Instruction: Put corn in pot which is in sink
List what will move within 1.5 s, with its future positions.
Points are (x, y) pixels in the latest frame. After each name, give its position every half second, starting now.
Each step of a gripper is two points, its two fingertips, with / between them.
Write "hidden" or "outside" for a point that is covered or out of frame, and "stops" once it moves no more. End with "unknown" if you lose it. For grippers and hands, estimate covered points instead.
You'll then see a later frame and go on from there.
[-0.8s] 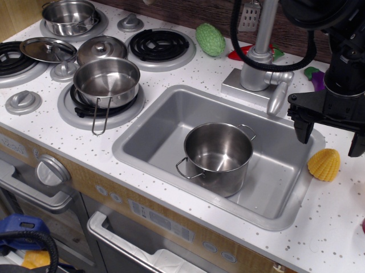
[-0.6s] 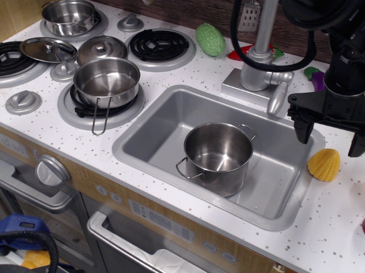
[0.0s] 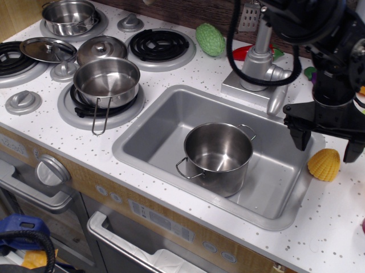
yellow toy corn: (325, 165) (325, 165) (326, 166) (311, 156)
black robot gripper: (301, 150)/(348, 162) (304, 159)/(348, 169) (309, 163)/(346, 172) (296, 151)/(328, 163)

